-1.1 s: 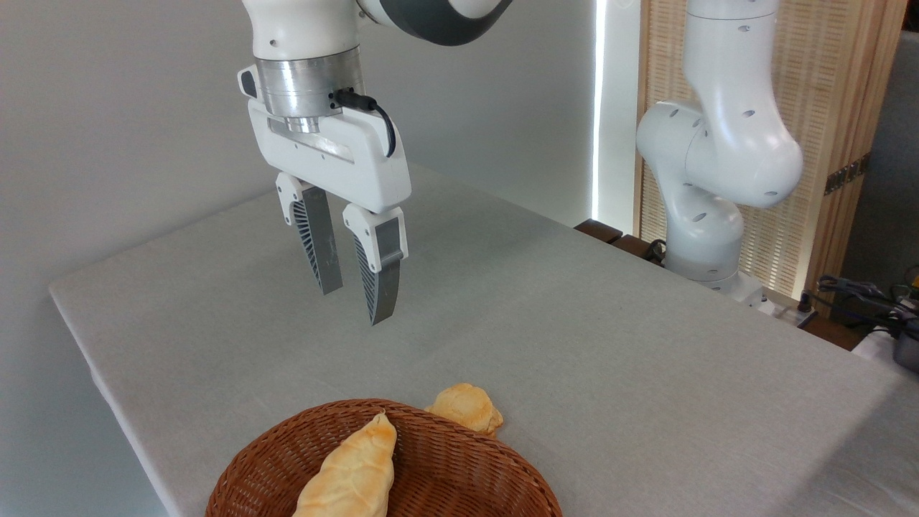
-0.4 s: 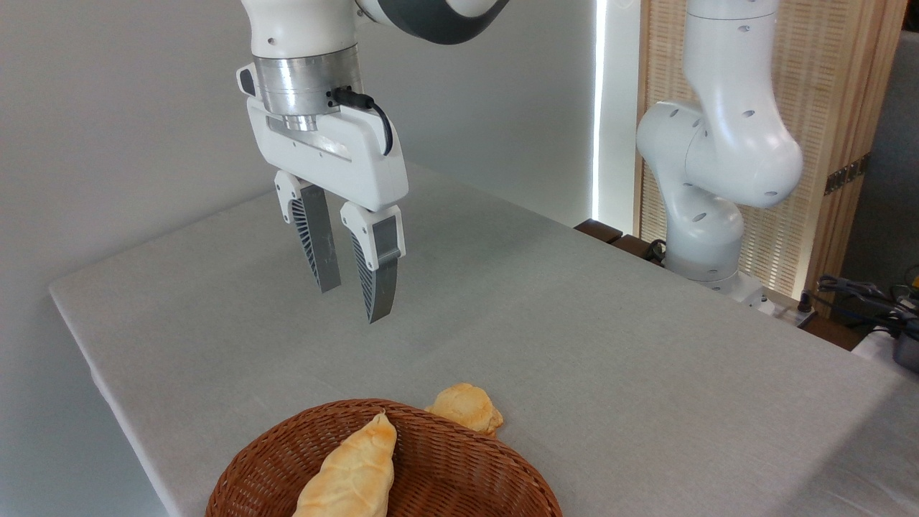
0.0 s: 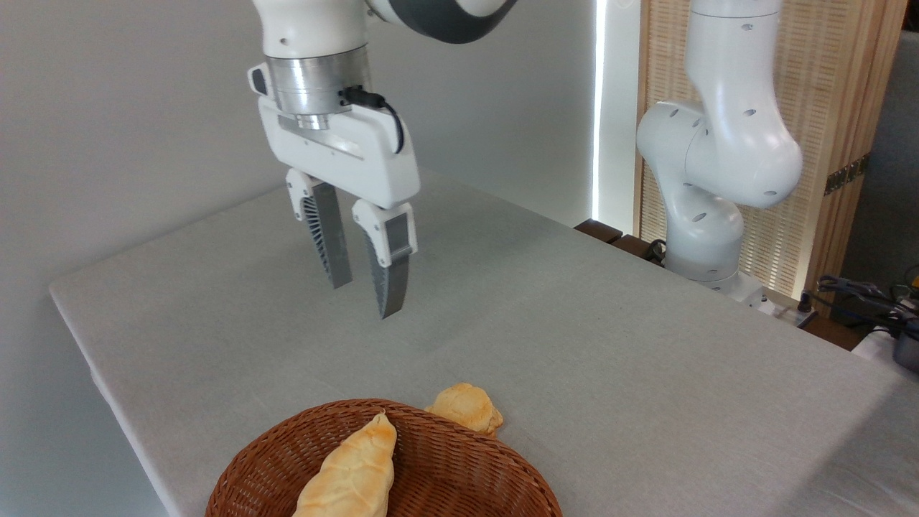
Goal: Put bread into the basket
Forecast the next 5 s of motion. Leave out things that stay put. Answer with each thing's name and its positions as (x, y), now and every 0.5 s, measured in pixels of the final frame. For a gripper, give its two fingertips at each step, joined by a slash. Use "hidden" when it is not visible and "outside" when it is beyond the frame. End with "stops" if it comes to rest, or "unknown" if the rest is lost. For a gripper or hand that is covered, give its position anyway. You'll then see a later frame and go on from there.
small round bread bun: (465, 414) (465, 414) (465, 414) (465, 414) (461, 412) (458, 410) (463, 402) (458, 376) (426, 396) (395, 416) (432, 463)
robot gripper: (342, 286)/(389, 316) (395, 322)/(455, 348) (398, 350)/(468, 375) (416, 379)/(485, 402) (422, 414)/(490, 437) (422, 414)/(484, 437) (430, 404)/(473, 423) (431, 366)/(470, 387) (396, 388)/(445, 413) (362, 409)/(419, 438) (355, 351)/(414, 378)

